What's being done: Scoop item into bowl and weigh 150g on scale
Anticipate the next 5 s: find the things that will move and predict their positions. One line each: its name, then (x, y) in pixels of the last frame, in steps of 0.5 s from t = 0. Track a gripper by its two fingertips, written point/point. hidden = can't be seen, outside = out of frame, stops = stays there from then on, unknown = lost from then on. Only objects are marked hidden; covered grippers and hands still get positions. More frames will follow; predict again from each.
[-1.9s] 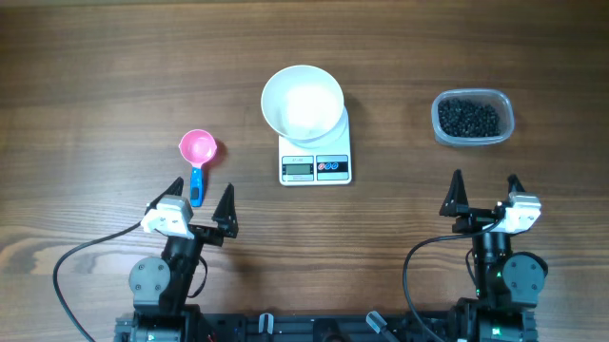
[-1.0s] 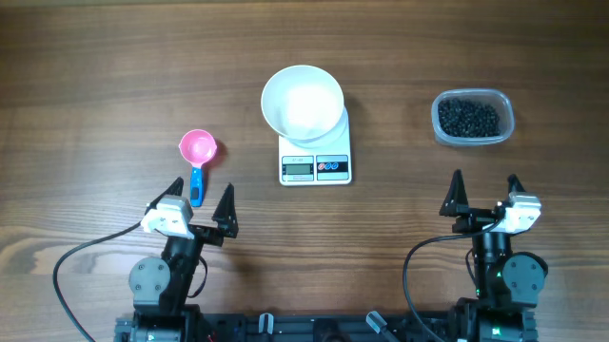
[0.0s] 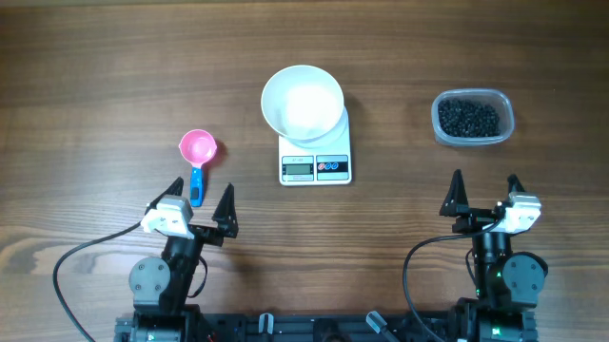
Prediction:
robot's left gripper: (182, 180)/(230, 187) (182, 180)/(230, 187) (182, 180)/(230, 187) (182, 180)/(230, 187) (182, 180)/(230, 187) (182, 180)/(230, 187) (182, 180)/(230, 187) (182, 180)/(230, 187) (182, 180)/(230, 187) (182, 180)/(230, 187) (164, 166)/(221, 179)

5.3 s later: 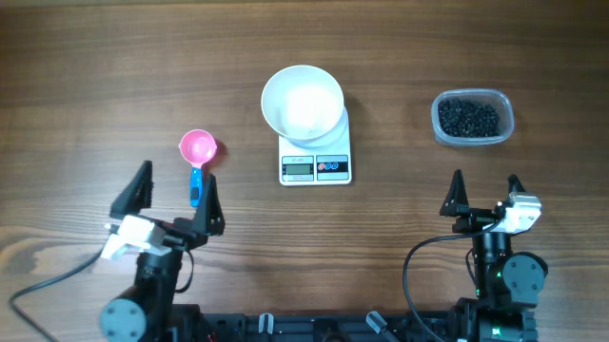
robot's left gripper: (153, 162)/(214, 177) (144, 96)/(208, 100) (177, 125)/(225, 121) (186, 127)/(222, 123) (184, 177)/(214, 170) (189, 180)/(216, 173) (186, 177)/(227, 165) (196, 166)/(219, 159) (203, 172)/(218, 167) (201, 173)/(216, 167) (207, 170)/(218, 167)

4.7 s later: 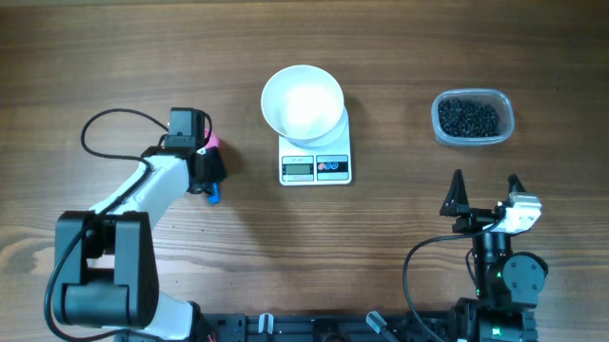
robot's left gripper: (198, 172)/(210, 169) (208, 170)/(220, 167) (208, 163)/(219, 161) (209, 162)/(216, 160) (195, 160)/(200, 158) (191, 158)/(197, 155) (187, 163)/(201, 156) (175, 171)/(205, 159) (200, 164)/(229, 160) (196, 166)/(238, 161) (207, 169)/(229, 165)

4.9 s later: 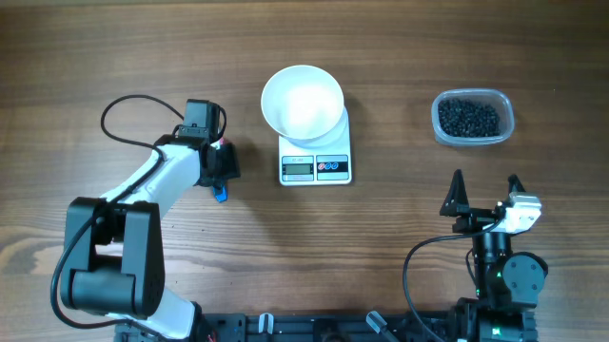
pink scoop with blue handle: (213, 162) (212, 162) (211, 162) (211, 162) (213, 162) (213, 162) (211, 163) (209, 163) (209, 163) (185, 132) (195, 127)
robot's left gripper: (207, 169)/(230, 165) (198, 170)/(239, 162) (199, 181)/(233, 172) (198, 173)/(238, 161) (211, 172)/(226, 168) (202, 172)/(216, 167) (206, 170)/(214, 167) (207, 172)/(213, 169) (206, 171)/(213, 169) (190, 141)/(194, 136) (204, 127)/(207, 122)

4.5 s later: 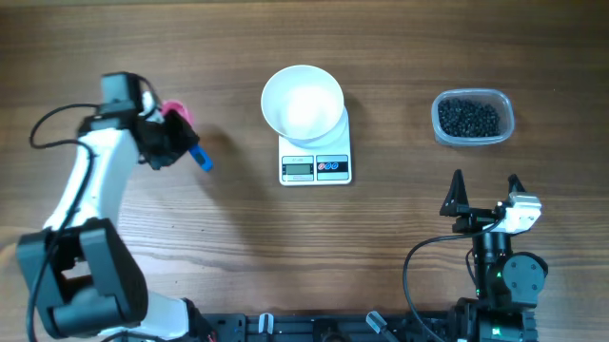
pink scoop with blue handle: (185, 132) (195, 127) (206, 123) (216, 118) (215, 116) (214, 114) (214, 112) (214, 111) (213, 109) stops
robot's left gripper: (190, 141)/(194, 136) (204, 127)/(207, 122) (224, 129)/(228, 124) (224, 129)/(227, 124) (224, 126)/(227, 121) (223, 124)/(226, 119) (223, 122)/(226, 117) (223, 121)/(226, 117) (223, 120)/(225, 115) (223, 120)/(225, 115) (222, 115)/(225, 110)

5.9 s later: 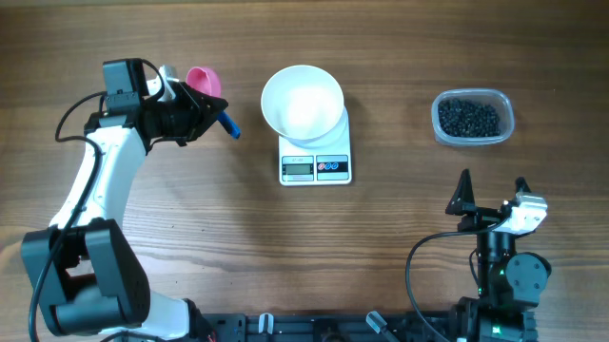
pink scoop with blue handle: (210, 99) (210, 99) (210, 100) (209, 100) (209, 100) (209, 100) (209, 99) (208, 99) (208, 98) (210, 81) (210, 66)
robot's left gripper: (220, 109)/(223, 104) (220, 109)/(223, 105) (219, 110)/(222, 105) (219, 110)/(222, 105) (218, 110)/(222, 105) (218, 110)/(222, 105) (218, 110)/(222, 105) (218, 110)/(222, 105) (217, 108)/(220, 103) (227, 90)/(228, 85) (236, 76)/(235, 69)
robot's right gripper: (466, 171)/(517, 179) (466, 171)/(517, 179) (466, 171)/(517, 179) (466, 171)/(517, 179) (466, 171)/(517, 179) (466, 171)/(517, 179) (466, 171)/(517, 179) (466, 171)/(517, 179) (467, 169)/(515, 178) (471, 144)/(517, 145) (431, 97)/(449, 97)

